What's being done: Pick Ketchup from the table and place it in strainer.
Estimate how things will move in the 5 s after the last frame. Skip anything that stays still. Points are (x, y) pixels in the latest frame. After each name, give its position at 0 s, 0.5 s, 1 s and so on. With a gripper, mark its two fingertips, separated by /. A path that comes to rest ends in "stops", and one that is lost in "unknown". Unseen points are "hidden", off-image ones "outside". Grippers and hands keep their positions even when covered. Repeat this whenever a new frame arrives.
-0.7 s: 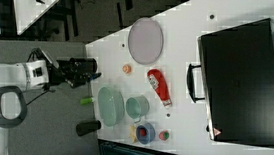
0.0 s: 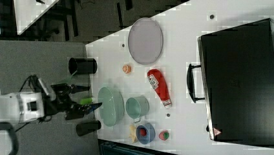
red ketchup bottle: (159, 87) (159, 87) (159, 87) (159, 87) (158, 86) (156, 85) (153, 85) (125, 87) (99, 92) (94, 104) (100, 105)
robot gripper: (102, 104)/(90, 88) (128, 97)/(119, 90) (147, 90)/(140, 89) (155, 85)/(147, 85) (157, 86)/(150, 85) (160, 87)/(152, 86) (160, 88)/(152, 87) (132, 89)/(125, 89) (106, 94)/(99, 94) (100, 107)/(95, 107) (105, 108)/(99, 108)

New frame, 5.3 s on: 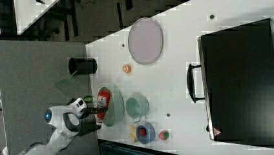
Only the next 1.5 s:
red ketchup bottle: (103, 105) (105, 105) (108, 106) (111, 106)
robot gripper: (107, 109)/(101, 109) (101, 106)/(93, 103) (94, 103)/(85, 97) (87, 99)/(77, 91)

